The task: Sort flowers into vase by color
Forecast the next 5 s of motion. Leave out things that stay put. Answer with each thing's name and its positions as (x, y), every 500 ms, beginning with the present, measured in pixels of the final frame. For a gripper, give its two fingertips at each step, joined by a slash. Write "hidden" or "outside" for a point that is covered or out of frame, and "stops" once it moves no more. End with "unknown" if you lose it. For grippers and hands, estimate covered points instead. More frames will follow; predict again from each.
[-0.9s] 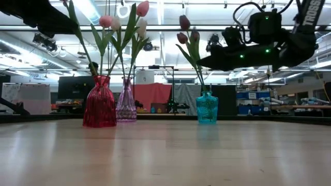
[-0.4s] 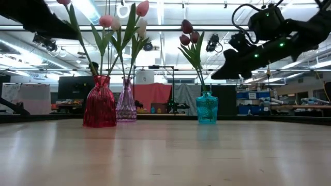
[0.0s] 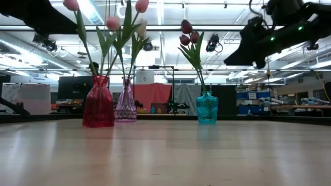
pink tulip: (105, 53) (105, 53) (99, 50) (93, 48) stops
robot's left gripper: (78, 32)/(77, 28) (76, 36)/(74, 30) (76, 34)/(73, 23) (71, 20)/(54, 3) (63, 9)/outside (59, 13)/outside (72, 39)/(57, 24) (88, 52)/(81, 41) (86, 54)/(76, 42) (87, 54)/(78, 42) (88, 33)/(80, 22)
robot's right gripper: (223, 64)/(226, 66) (236, 51)/(238, 54) (240, 39)/(241, 43) (239, 38)/(240, 42) (239, 37)/(240, 41) (240, 36)/(240, 41) (241, 34)/(241, 39) (241, 32)/(241, 36) (245, 42)/(246, 46) (246, 57)/(247, 61) (246, 57)/(247, 61)

